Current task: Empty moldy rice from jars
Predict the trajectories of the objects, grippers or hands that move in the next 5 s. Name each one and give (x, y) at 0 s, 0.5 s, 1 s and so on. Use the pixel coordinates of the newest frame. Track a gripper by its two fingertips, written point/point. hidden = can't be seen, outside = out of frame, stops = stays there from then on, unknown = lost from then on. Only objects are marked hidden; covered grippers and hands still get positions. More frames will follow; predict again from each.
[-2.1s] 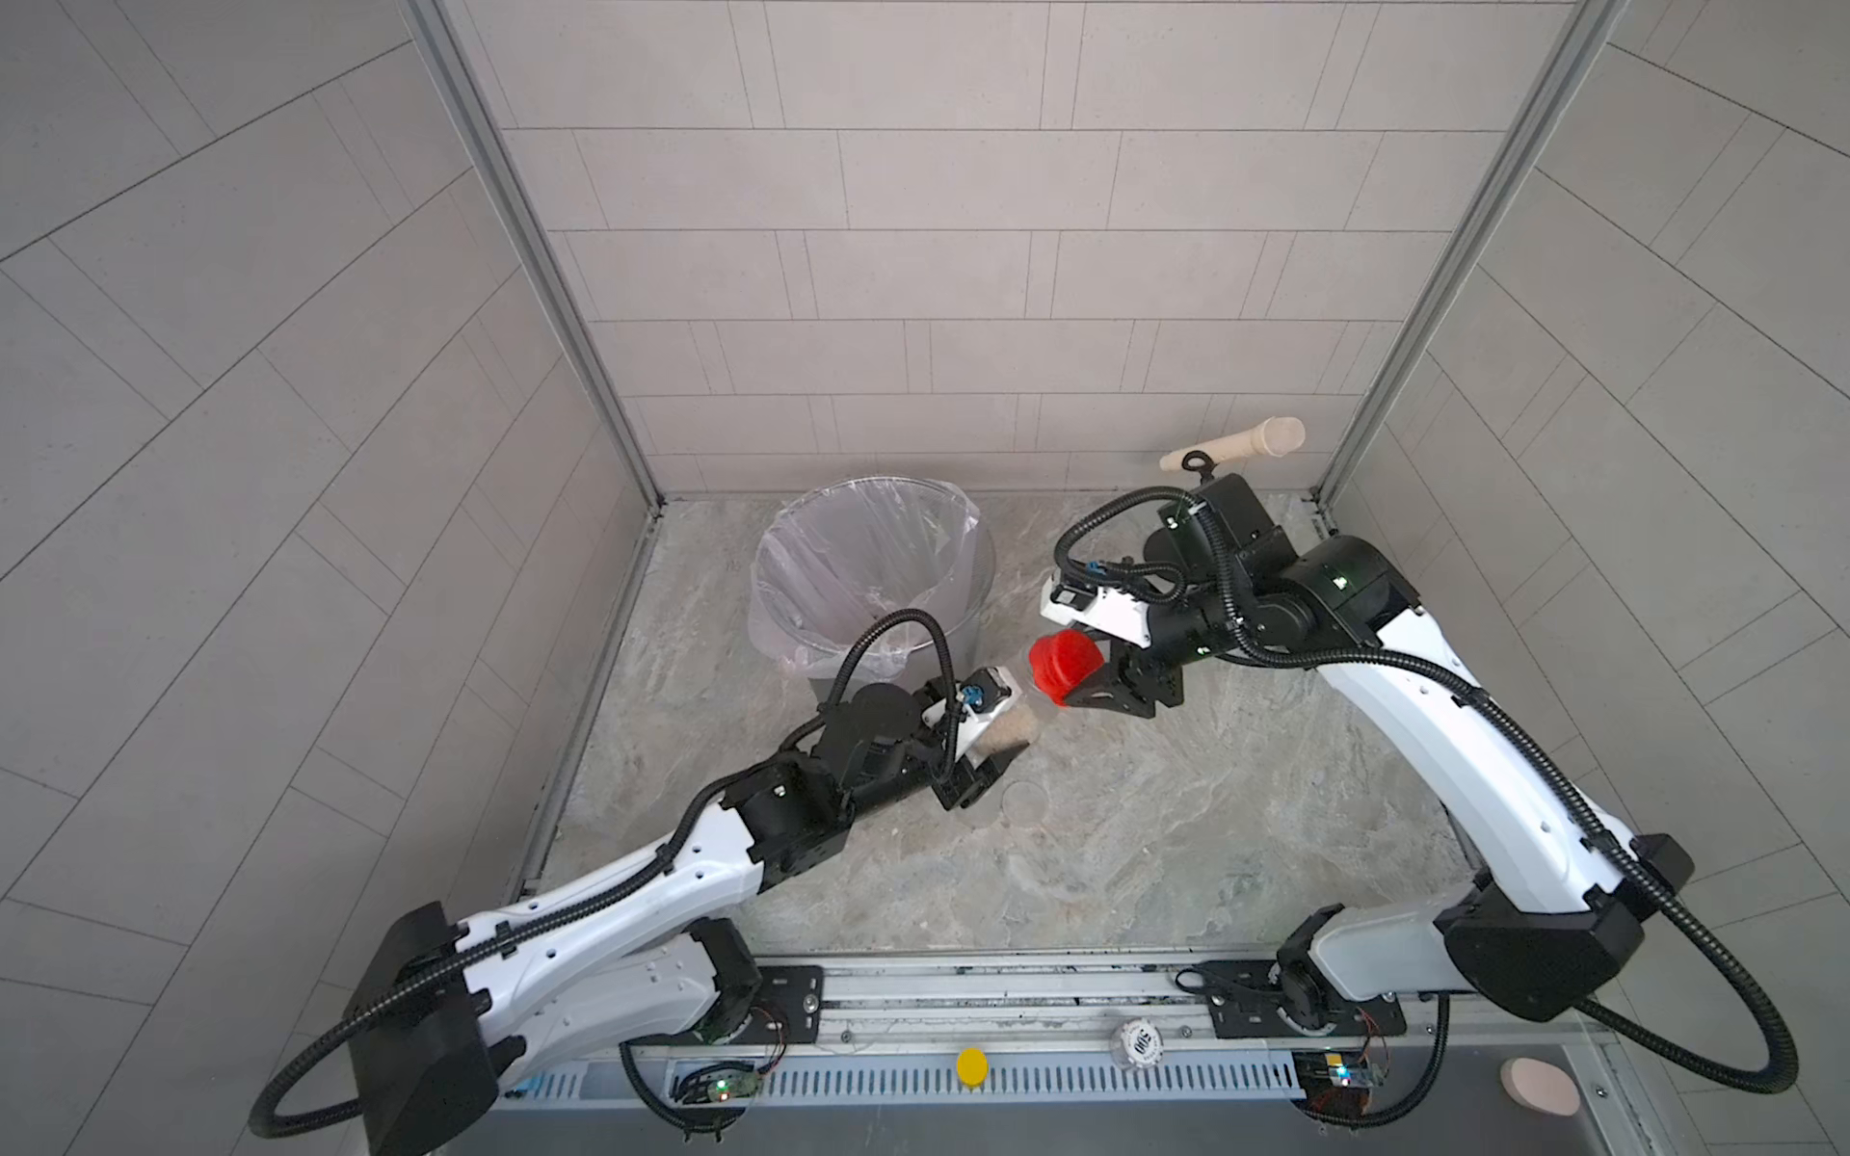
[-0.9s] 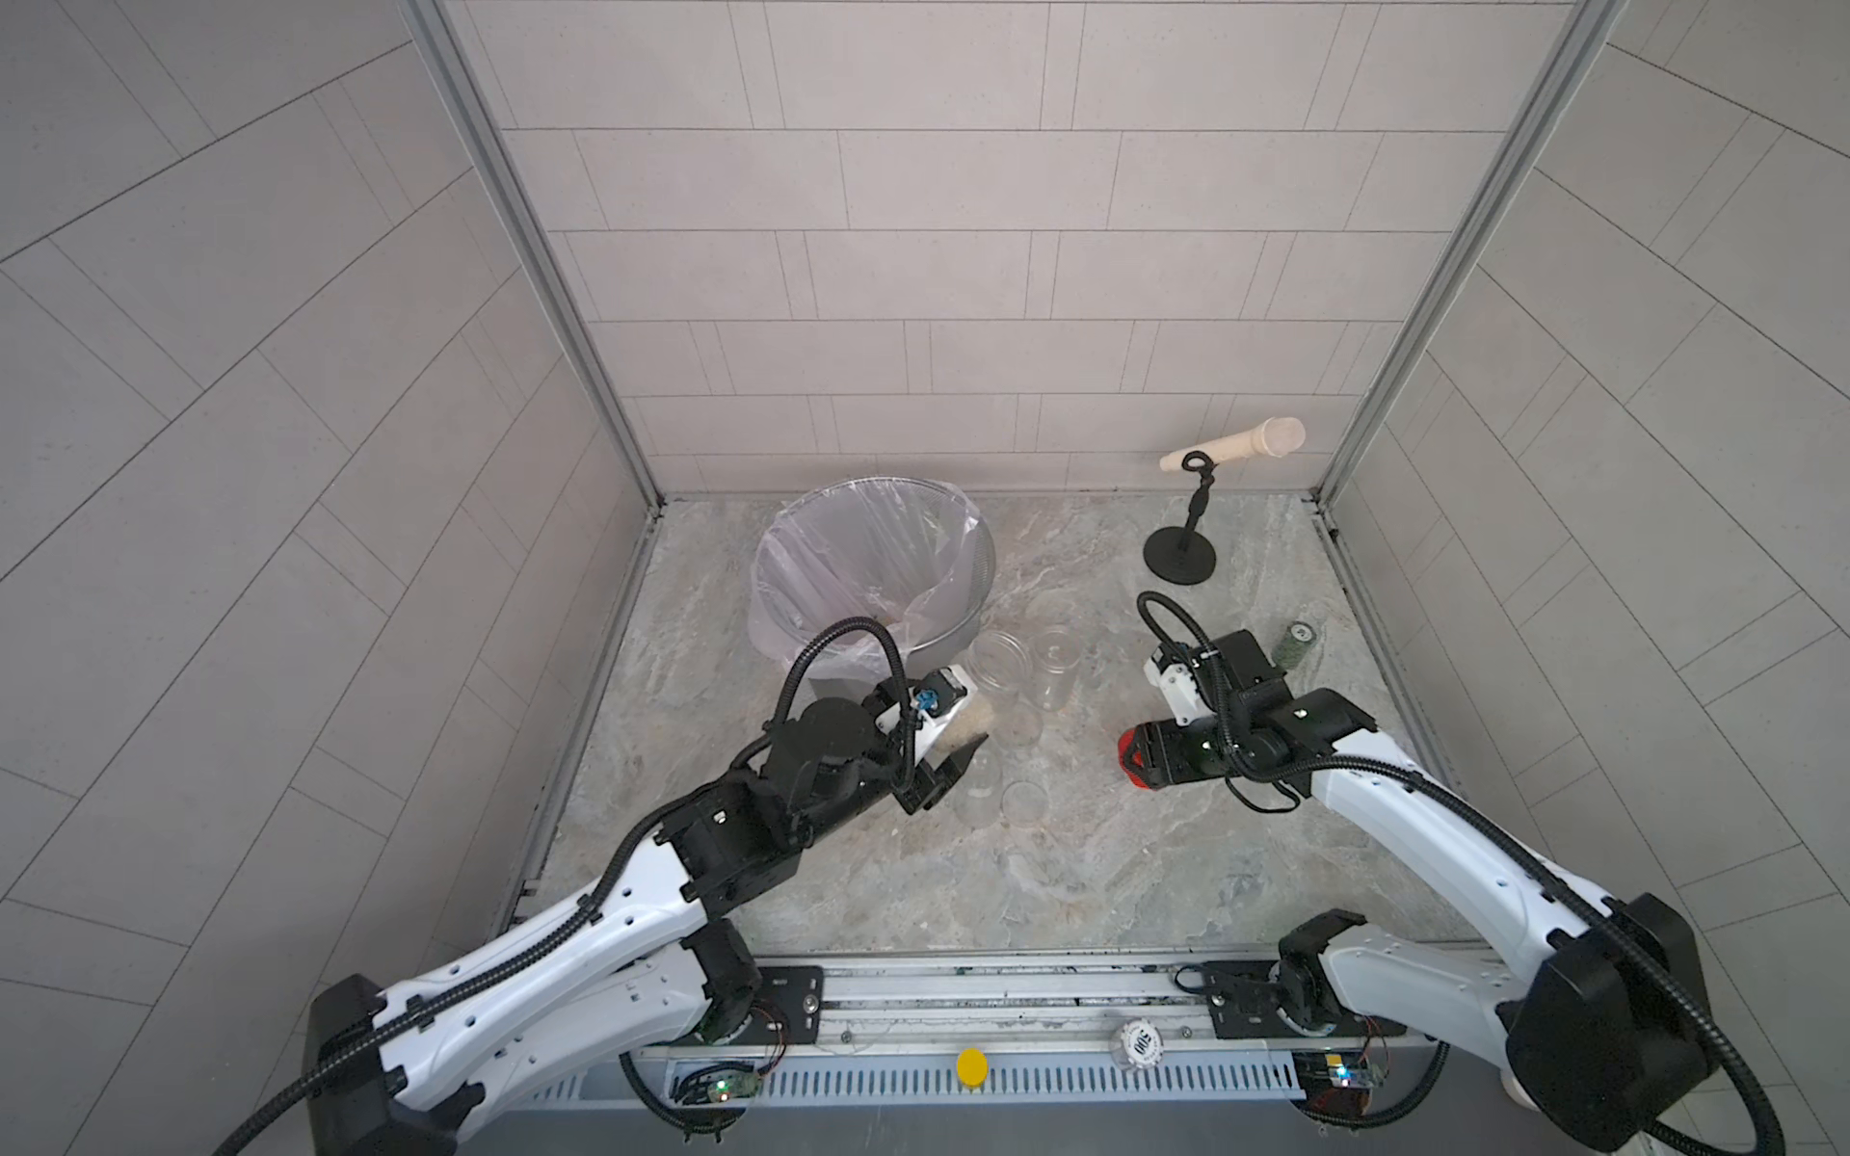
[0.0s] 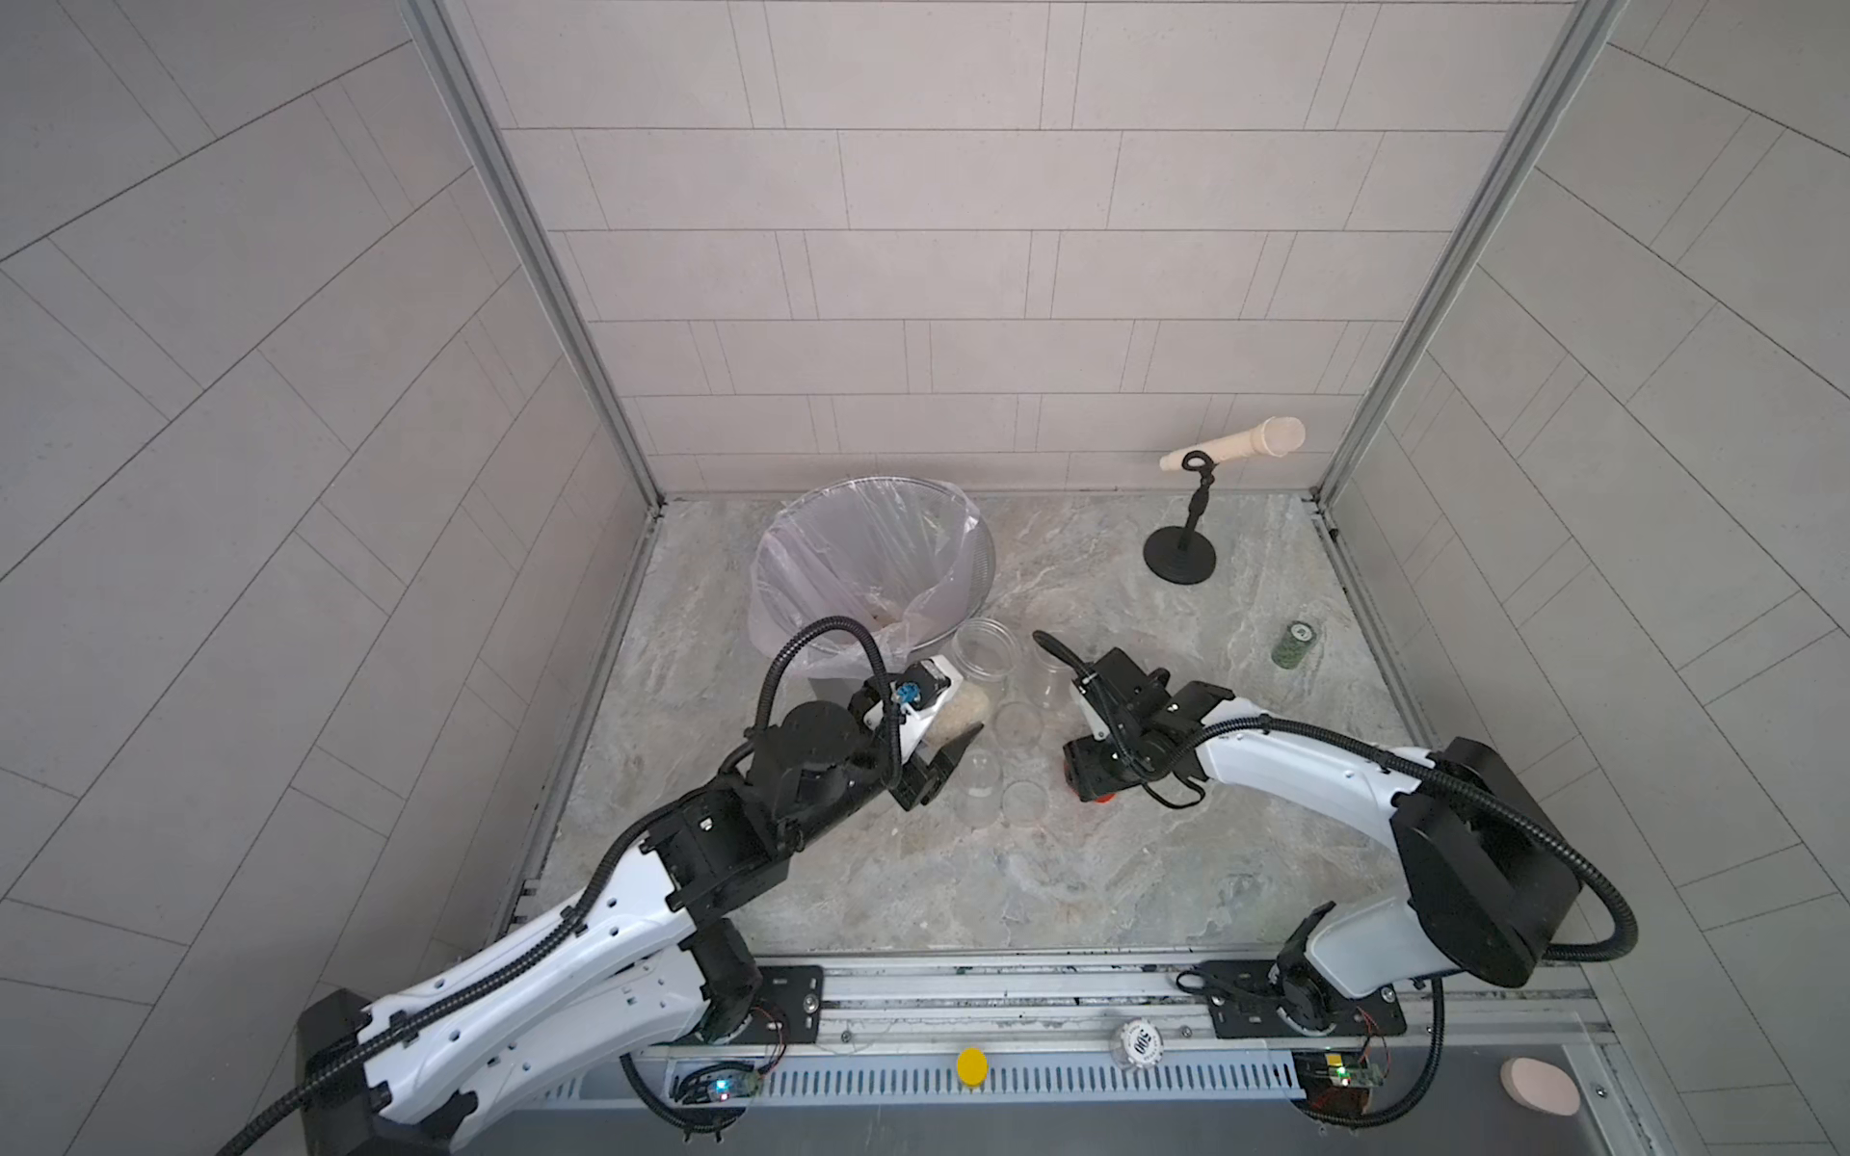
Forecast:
clear rice jar: (968, 679) (968, 679) (968, 678) (968, 676) (959, 657) (949, 603) (927, 520) (924, 517) (916, 514) (891, 514) (860, 518)
left gripper: (983, 725)/(931, 688) (983, 725)/(931, 688) (983, 724)/(931, 687) (983, 723)/(931, 685) (976, 704)/(922, 667) (967, 653)/(910, 616) (938, 568)/(884, 536) (932, 560)/(880, 531) (925, 558)/(873, 529) (898, 576)/(838, 538) (877, 592)/(802, 557)
right gripper: (1078, 795)/(1101, 760) (1078, 795)/(1103, 760) (1074, 793)/(1106, 761) (1068, 789)/(1110, 763) (1093, 729)/(1143, 704) (1112, 643)/(1175, 614) (1030, 556)/(1090, 529) (937, 506)/(986, 486) (911, 523)/(928, 491) (874, 503)/(907, 479) (839, 482)/(886, 467)

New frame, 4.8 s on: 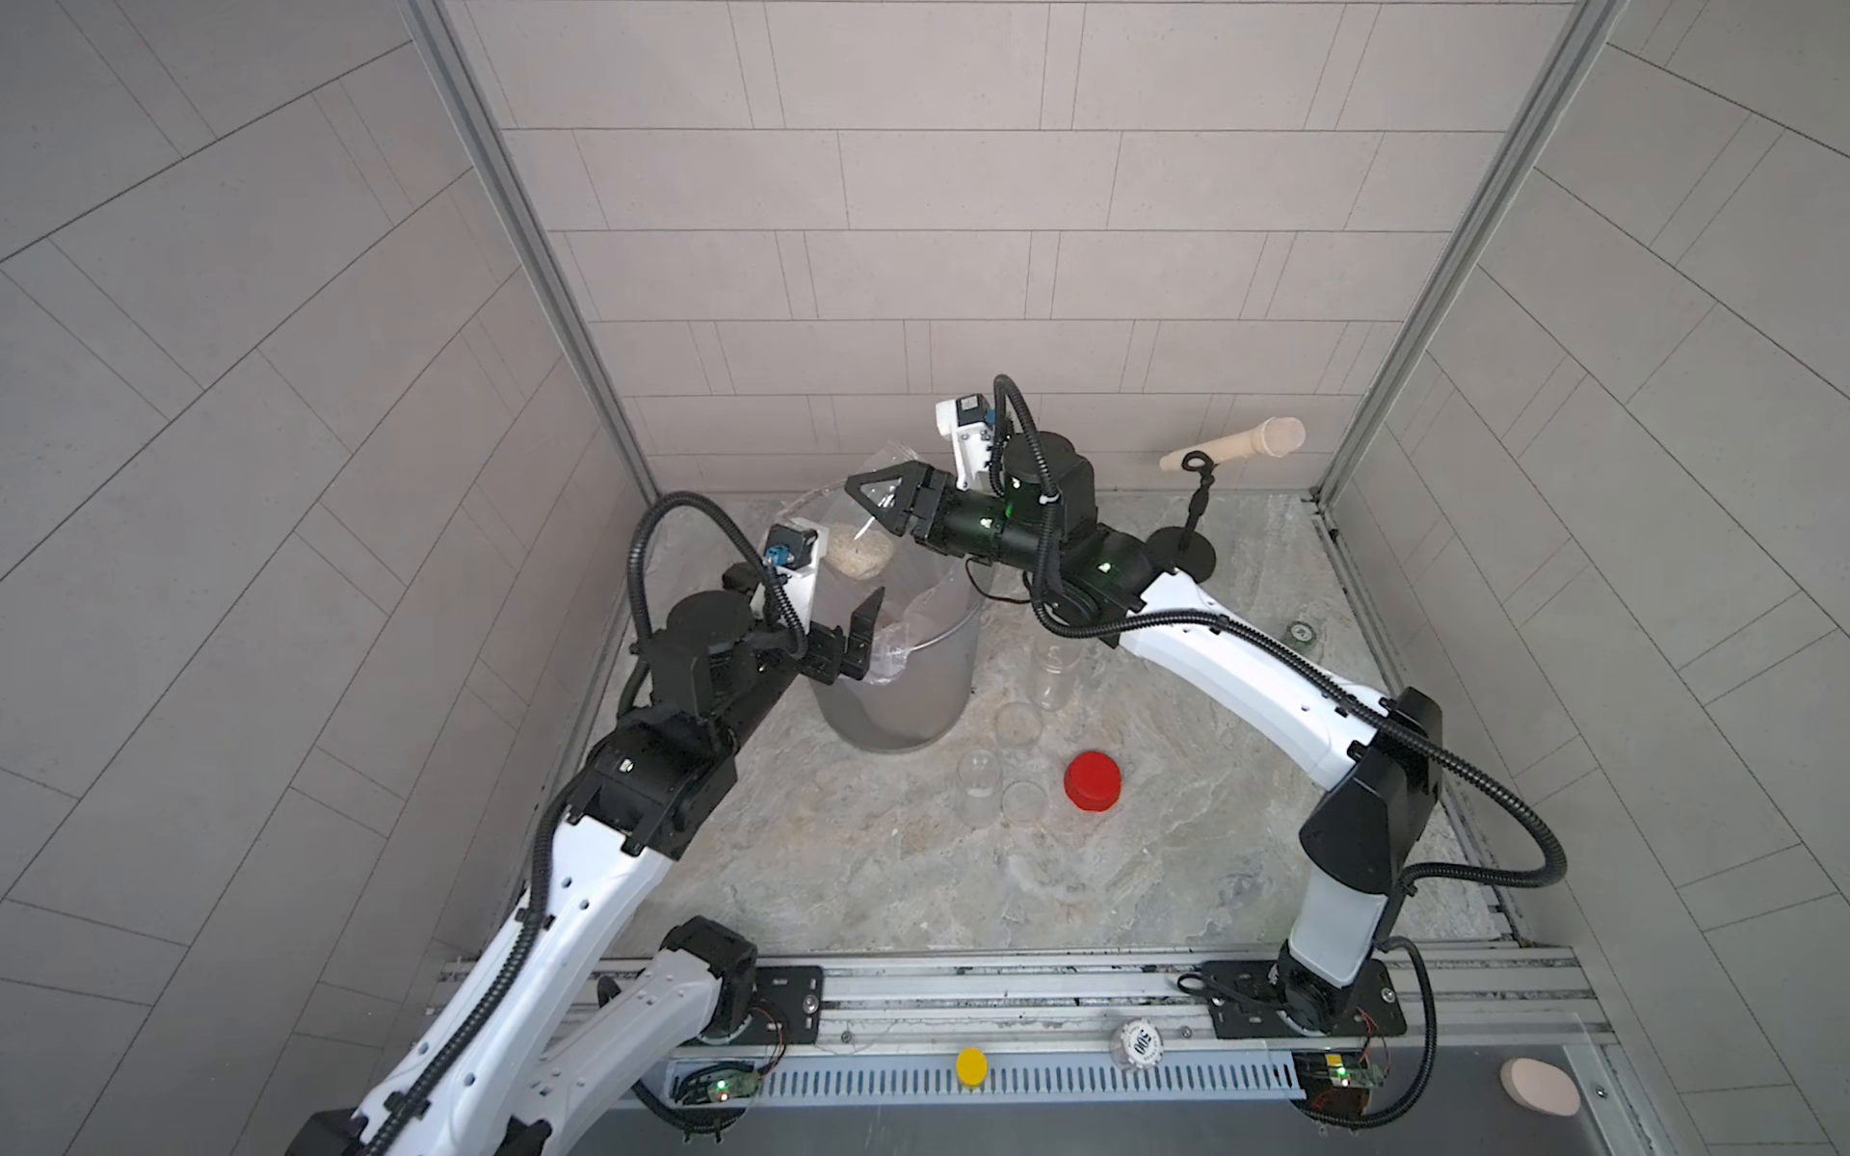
clear rice jar: (873, 514) (841, 523) (838, 526) (844, 530) stops
left gripper: (882, 587)/(812, 543) (870, 601)/(786, 578) (864, 607)/(775, 581) (873, 590)/(783, 566) stops
right gripper: (847, 486)/(893, 468) (827, 477)/(876, 465) (824, 480)/(873, 465) (828, 490)/(877, 476) (833, 491)/(882, 476) (835, 495)/(884, 479) (835, 500)/(884, 483) (836, 500)/(885, 483) (837, 498)/(886, 483) (838, 497)/(887, 483) (889, 501)/(936, 488)

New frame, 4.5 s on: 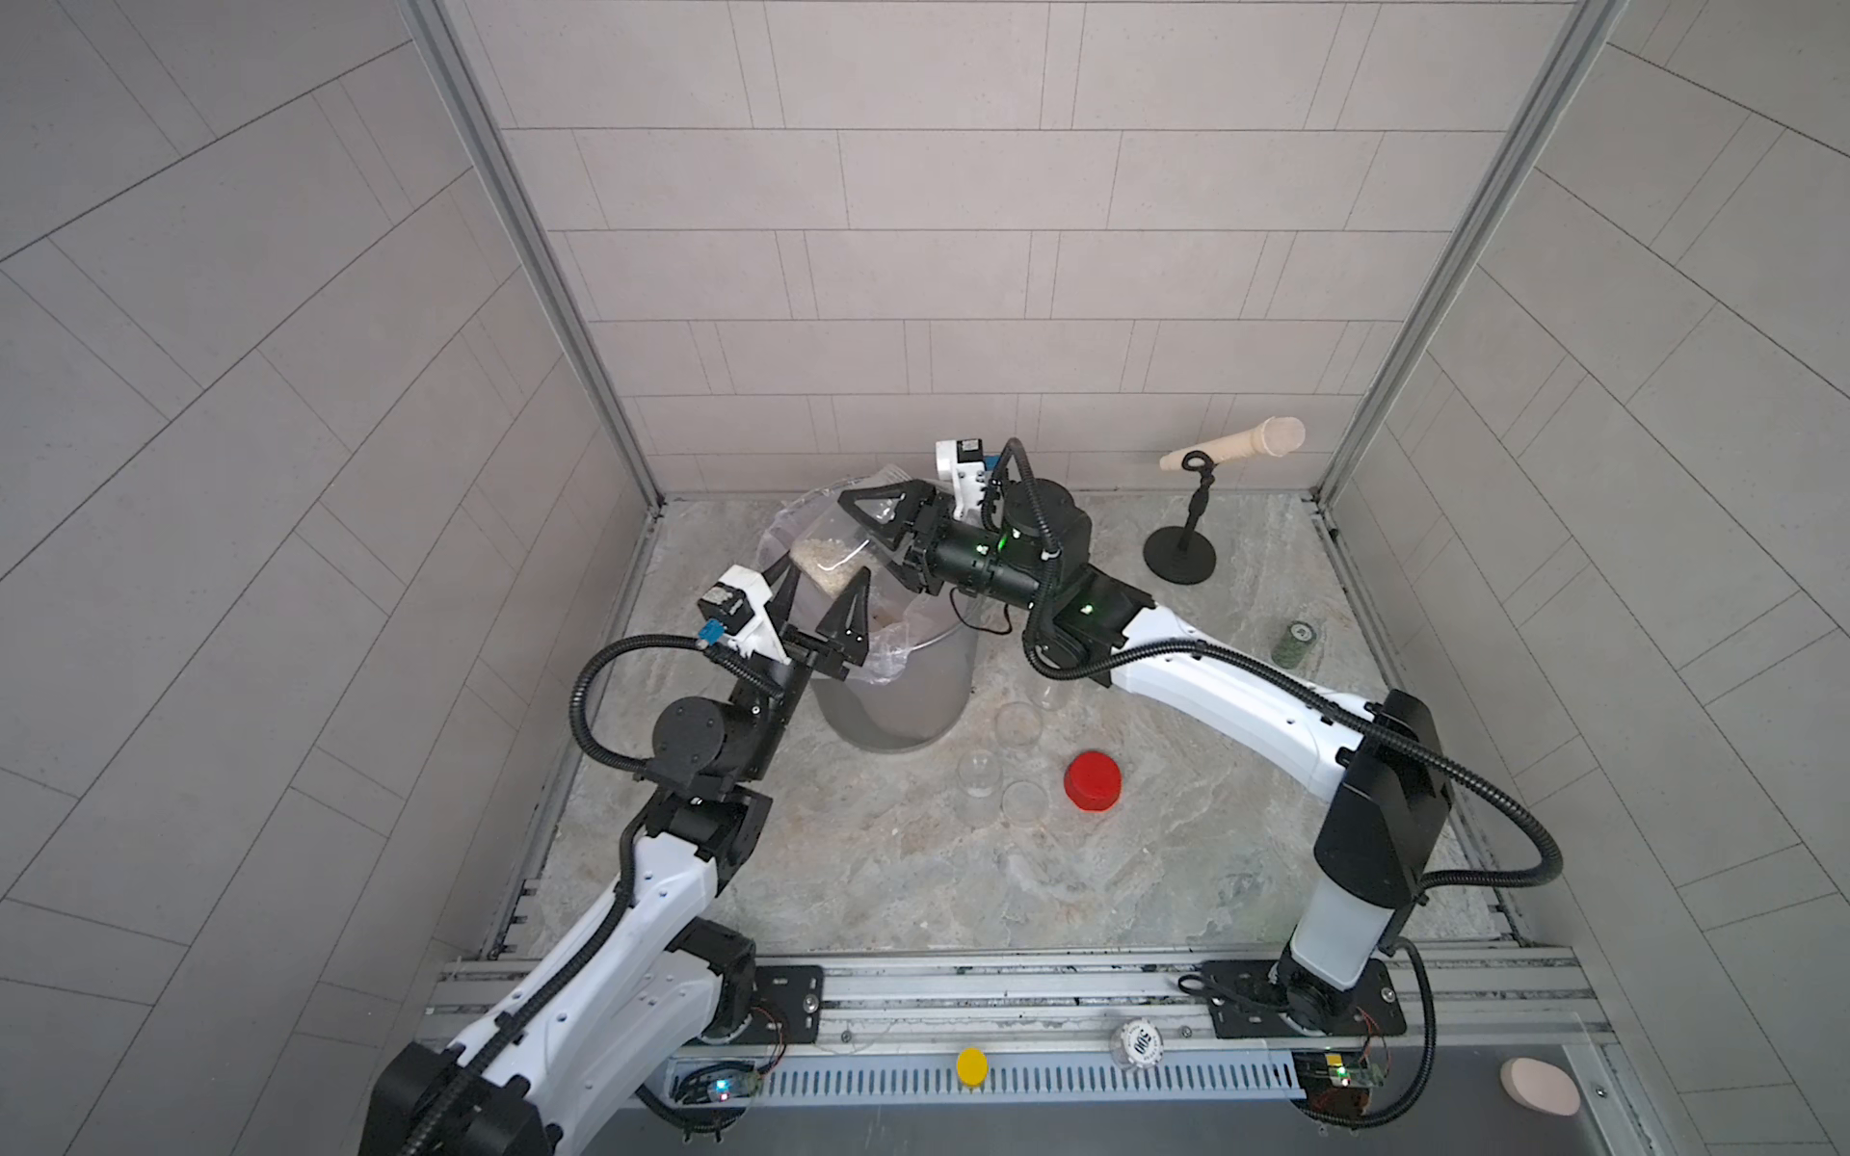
clear rice jar: (850, 535) (843, 541) (835, 547) (831, 555) (840, 568) (842, 577) (846, 571) (858, 567) stops
left gripper: (867, 566)/(795, 558) (859, 569)/(787, 559) (851, 571)/(778, 560) (843, 572)/(774, 560) (840, 572)/(786, 559) (840, 564)/(798, 552) (855, 561)/(815, 535) (882, 565)/(837, 534) (887, 549)/(841, 520) stops
right gripper: (838, 497)/(887, 483) (889, 501)/(936, 488) (939, 505)/(984, 493) (995, 520)/(1038, 509) (1070, 579)/(1111, 569) (1118, 638)/(1159, 629) (1131, 664)/(1171, 658) (1135, 672)/(1176, 664) (1124, 673)/(1165, 664) (1109, 672)/(1152, 661) (1103, 667)/(1147, 655)

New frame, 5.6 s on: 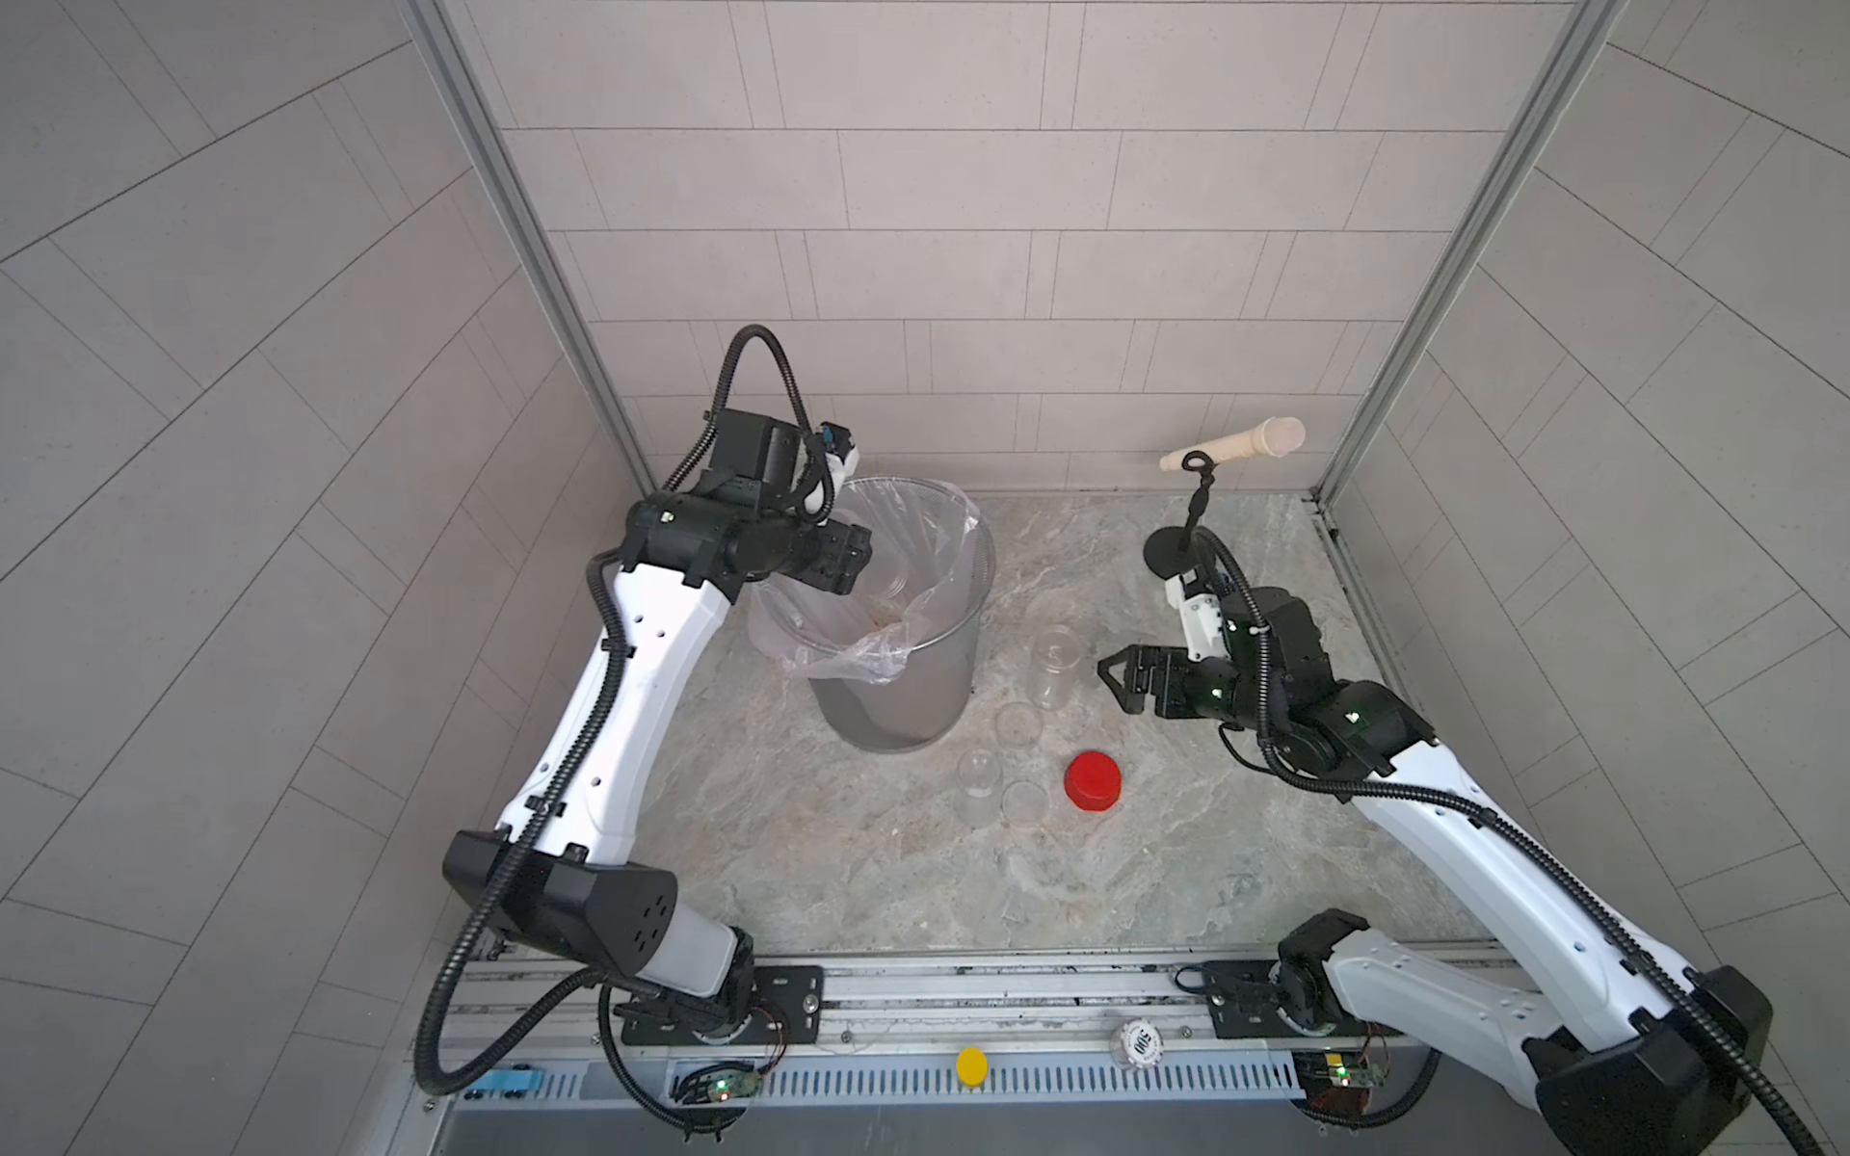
clear rice jar: (859, 558) (867, 550) (882, 537) (927, 503) (947, 492) (957, 499) (979, 507) (1002, 509) (1060, 506) (1186, 527) (1301, 564)
left gripper: (867, 535)/(815, 514) (861, 531)/(799, 514) (865, 528)/(798, 513) (914, 527)/(854, 508) (935, 531)/(877, 508) (946, 539)/(890, 515) (964, 550)/(912, 525) (978, 553)/(925, 526) (985, 551)/(926, 524) (974, 563)/(904, 546) (985, 602)/(912, 592)
right gripper: (1099, 665)/(1142, 650) (1095, 642)/(1140, 629) (1088, 614)/(1131, 604) (1066, 565)/(1091, 558) (1024, 518)/(1044, 512) (982, 490)/(1002, 483) (968, 486)/(991, 482) (976, 494)/(1002, 488) (1020, 492)/(1052, 491) (1129, 507)/(1172, 520) (1224, 575)/(1278, 594)

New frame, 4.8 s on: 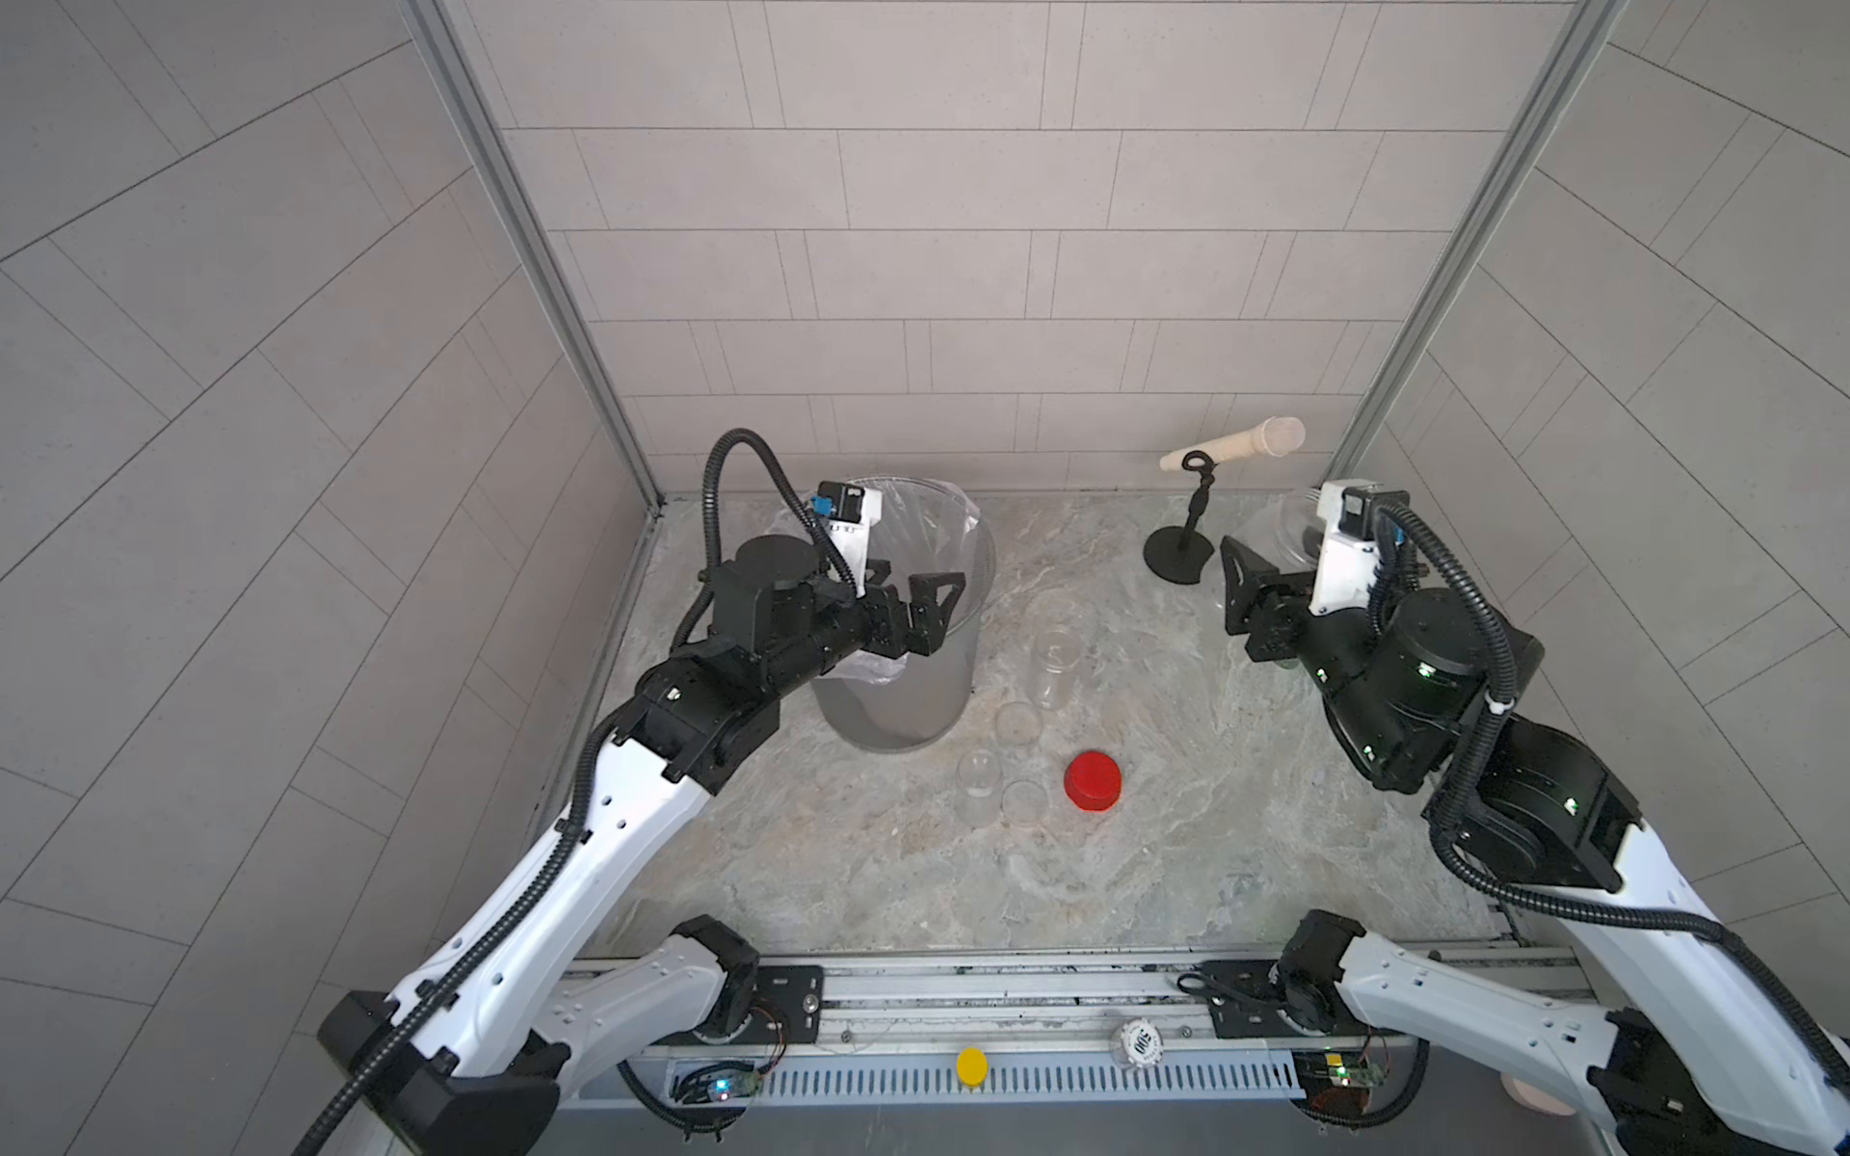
left gripper: (966, 575)/(890, 564) (1015, 641)/(944, 634) (1036, 662)/(967, 657) (1034, 677)/(960, 673) (996, 727)/(920, 720) (943, 756)/(877, 746) (919, 755)/(853, 741) (911, 738)/(842, 726) (897, 720)/(826, 711) (881, 702)/(808, 696) (864, 685)/(789, 682)
right gripper: (1223, 540)/(1275, 564) (1225, 627)/(1283, 640) (1213, 670)/(1273, 681) (1194, 680)/(1255, 692) (1178, 681)/(1239, 691) (1162, 679)/(1225, 688) (1143, 693)/(1225, 697) (1116, 692)/(1203, 695) (1103, 693)/(1192, 694) (1093, 696)/(1186, 695) (1084, 699)/(1179, 696)

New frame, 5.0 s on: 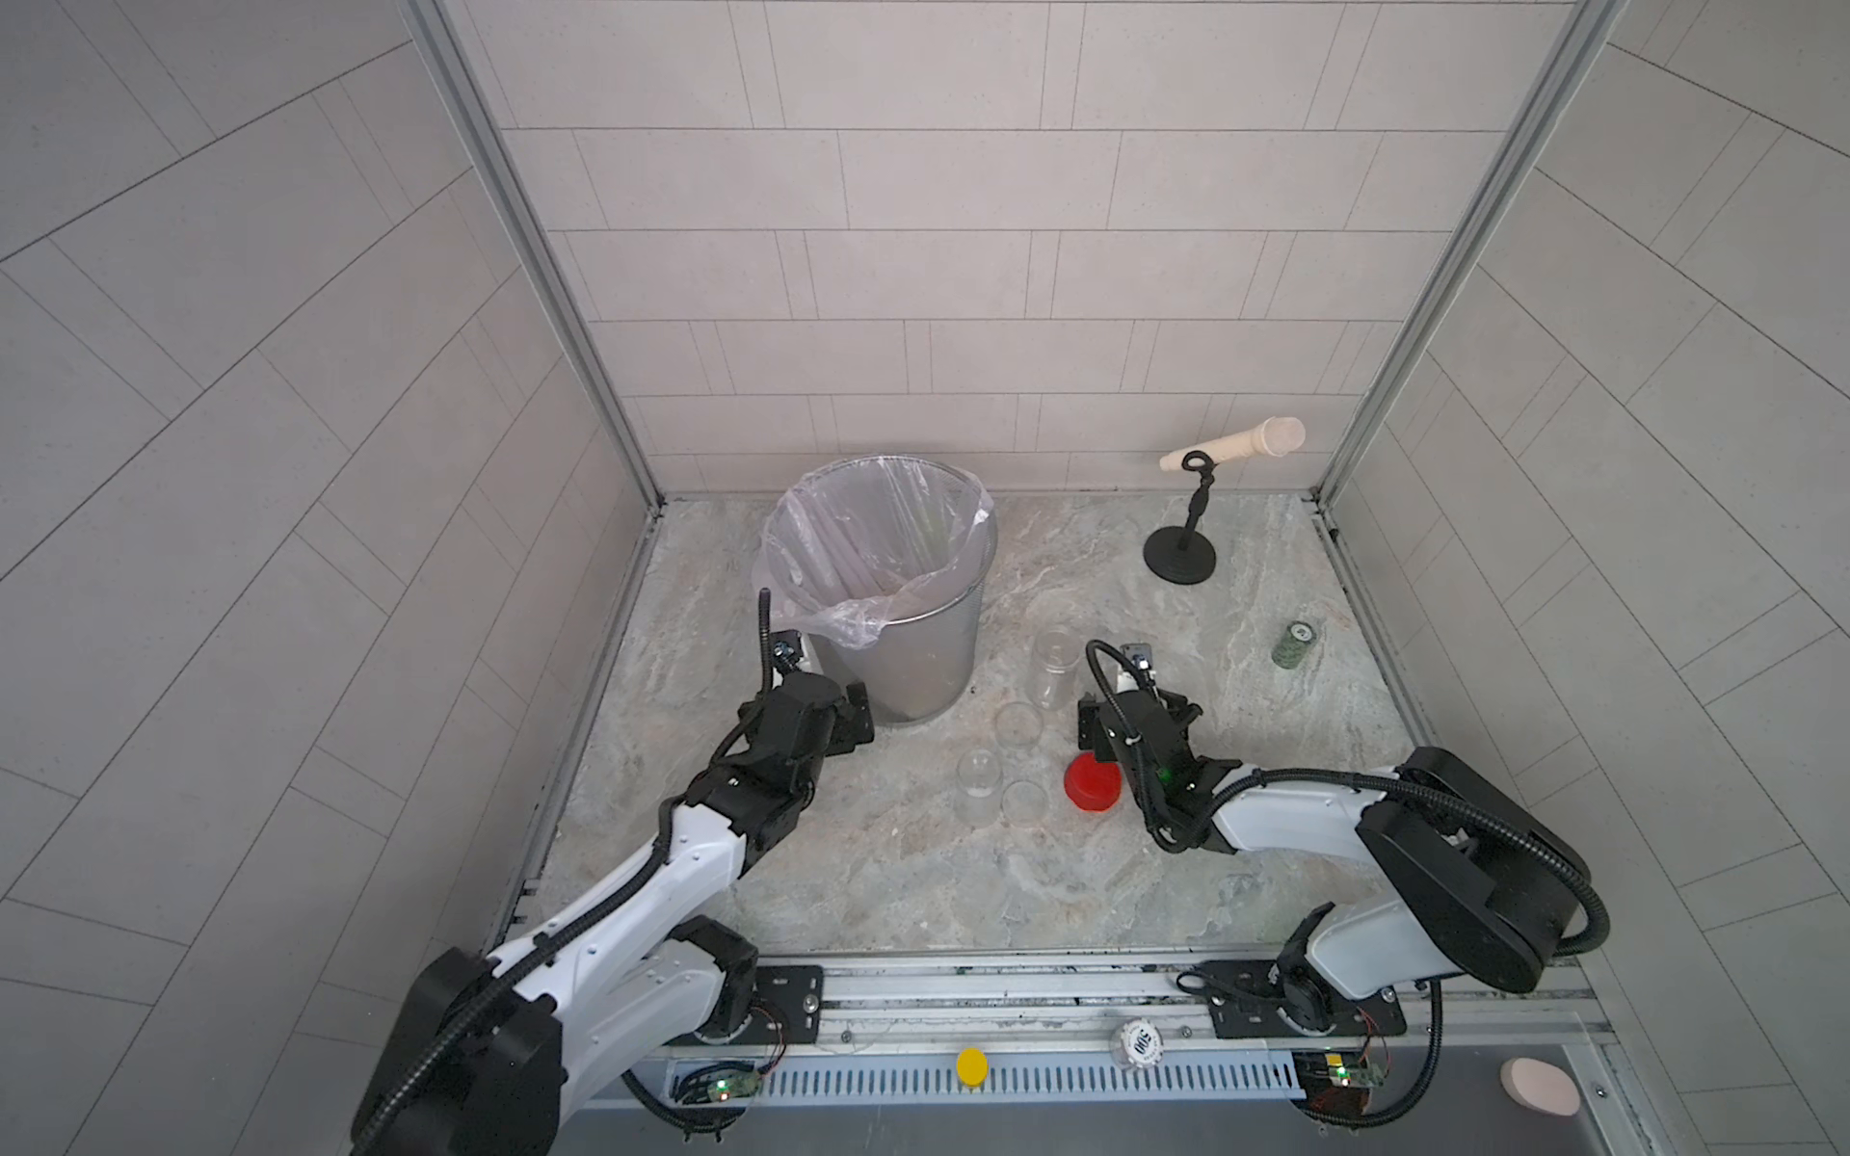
left gripper: (864, 685)/(789, 682) (839, 677)/(733, 696) (826, 669)/(707, 697) (821, 662)/(699, 688) (844, 647)/(711, 662) (821, 642)/(711, 650) (812, 653)/(708, 665) stops
right gripper: (1084, 699)/(1179, 696) (1098, 693)/(1204, 694) (1119, 679)/(1230, 682) (1145, 659)/(1257, 662) (1246, 653)/(1361, 679) (1237, 668)/(1353, 688) (1223, 665)/(1338, 685) (1208, 657)/(1319, 672) (1194, 650)/(1300, 658) stops

